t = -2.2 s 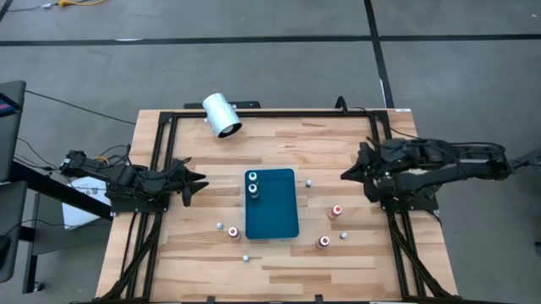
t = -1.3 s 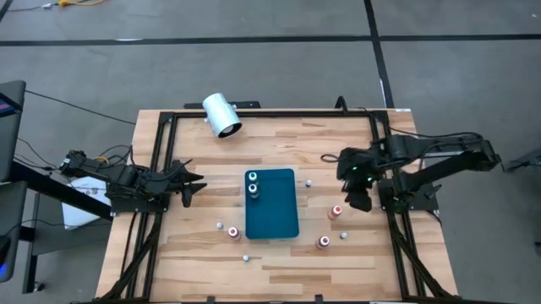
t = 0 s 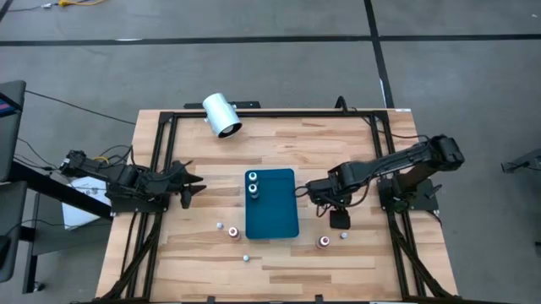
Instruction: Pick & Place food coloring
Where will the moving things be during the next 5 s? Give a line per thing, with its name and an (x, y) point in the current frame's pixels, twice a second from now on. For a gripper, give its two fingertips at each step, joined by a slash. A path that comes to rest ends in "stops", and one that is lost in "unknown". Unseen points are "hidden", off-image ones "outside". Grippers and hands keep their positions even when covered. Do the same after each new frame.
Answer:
red food coloring bottle: hidden hidden hidden hidden (308, 193) (294, 183) (281, 183) (271, 176) hidden hidden hidden
robot's right gripper: (335, 217)/(335, 205) (334, 214)/(334, 206) (335, 213)/(335, 206) (340, 209)/(339, 203) (321, 196)/(319, 189) (300, 180)/(299, 173) (288, 182)/(287, 175) (278, 174)/(278, 167) (269, 177)/(270, 170) (265, 179)/(266, 173) (264, 177)/(265, 171)

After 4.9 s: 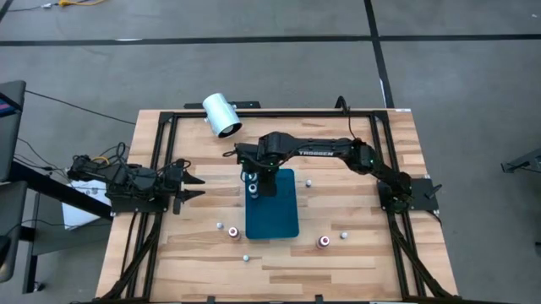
robot's right gripper: (265, 178)/(265, 172) (264, 177)/(265, 171) (262, 177)/(263, 169) (264, 179)/(265, 167) (278, 178)/(279, 166) (279, 179)/(279, 166) (276, 180)/(277, 166) (273, 193)/(273, 179) (288, 196)/(288, 182) (311, 204)/(311, 189) (331, 240)/(329, 224)

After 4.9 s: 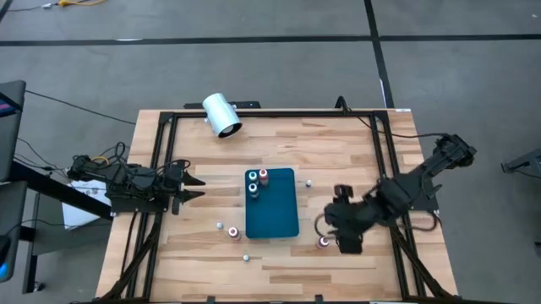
pink food coloring bottle: (322, 243) hidden hidden hidden hidden hidden hidden hidden (291, 189) (284, 180) (273, 171)
robot's right gripper: (329, 233)/(327, 217) (327, 249)/(326, 233) (325, 247)/(322, 233) (324, 247)/(321, 233) (323, 244)/(321, 237) (323, 234)/(322, 227) (316, 221)/(315, 213) (311, 208)/(310, 200) (302, 195)/(302, 187) (288, 176)/(289, 169) (278, 172)/(279, 165)

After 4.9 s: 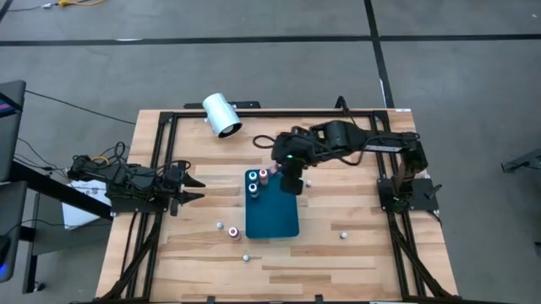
pink food coloring bottle: (276, 168) (268, 177) hidden hidden hidden hidden hidden hidden hidden hidden hidden
robot's right gripper: (280, 169)/(282, 162) (272, 181)/(272, 174) (266, 190)/(267, 183) (263, 188)/(264, 181) (266, 191)/(266, 184) (265, 189)/(265, 183) (263, 188)/(264, 181) (263, 192)/(263, 184) (263, 194)/(264, 182) (263, 189)/(264, 178) (269, 183)/(269, 173)

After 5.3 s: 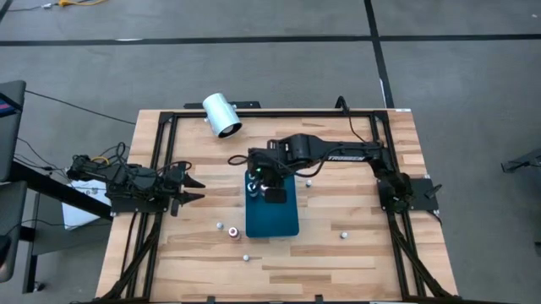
robot's left gripper: (206, 187)/(205, 196) (205, 188)/(204, 197) (205, 189)/(204, 196) (205, 191)/(204, 199) (206, 190)/(204, 198) (206, 188)/(204, 196) (201, 184)/(196, 193) (211, 184)/(207, 194) (226, 185)/(223, 196) (243, 199)/(241, 209) (237, 223)/(238, 231)
robot's right gripper: (267, 179)/(268, 173) (272, 178)/(272, 174) (263, 184)/(263, 181) (274, 158)/(274, 154) (295, 151)/(295, 147) (312, 167)/(311, 163) (319, 182)/(319, 178) (327, 182)/(326, 179) (338, 182)/(338, 179) (352, 177)/(352, 174) (349, 176)/(349, 173)

